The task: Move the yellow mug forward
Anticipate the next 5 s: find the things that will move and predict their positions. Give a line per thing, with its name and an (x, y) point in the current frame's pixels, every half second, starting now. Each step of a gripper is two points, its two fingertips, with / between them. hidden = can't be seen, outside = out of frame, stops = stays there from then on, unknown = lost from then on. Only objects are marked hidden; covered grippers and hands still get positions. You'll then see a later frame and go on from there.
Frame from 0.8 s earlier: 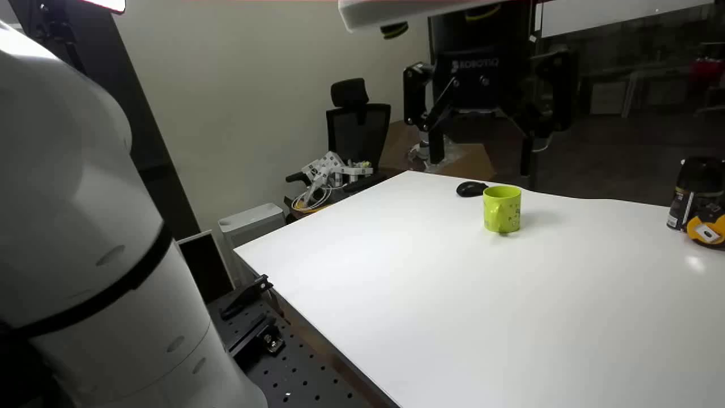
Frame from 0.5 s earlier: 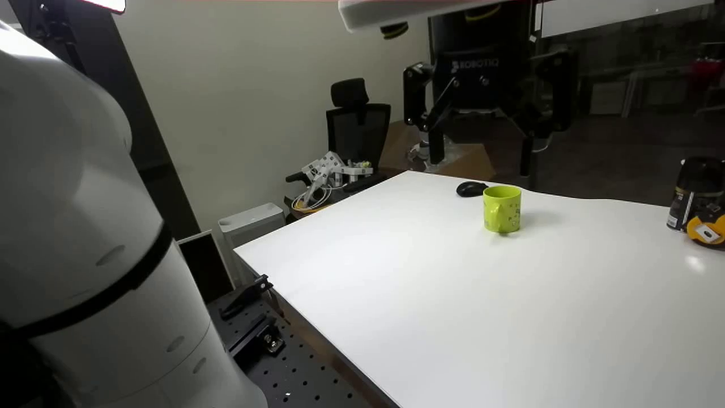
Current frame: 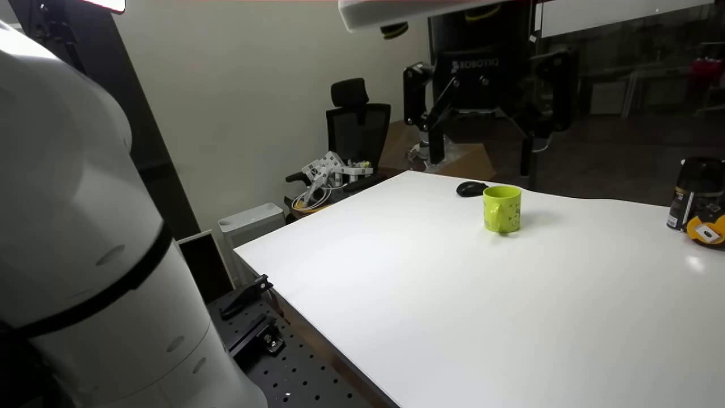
gripper: (527, 169)/(444, 160) (527, 169)/(444, 160) (545, 156)/(467, 153) (518, 193)/(460, 188) (524, 188)/(471, 180) (542, 174)/(503, 167) (542, 186)/(508, 178) (529, 195)/(496, 187) (543, 185)/(508, 179) (545, 191)/(510, 185) (546, 199)/(512, 192)

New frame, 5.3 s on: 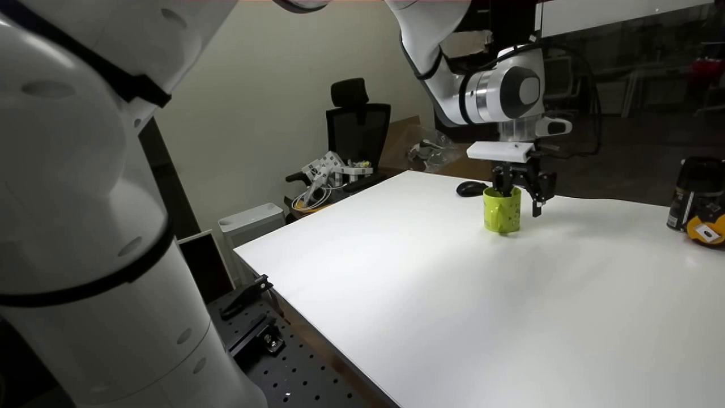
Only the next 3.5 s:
yellow-green mug: (502, 210) (502, 211) (488, 211) (481, 211) (474, 216) (467, 223) (439, 236) (422, 243)
gripper: (537, 214)/(509, 208) (521, 216)/(511, 214) (505, 215)/(502, 214) (497, 215)/(494, 214) (497, 214)/(494, 214) (490, 220)/(487, 219) (454, 241)/(451, 240) (440, 247)/(434, 245)

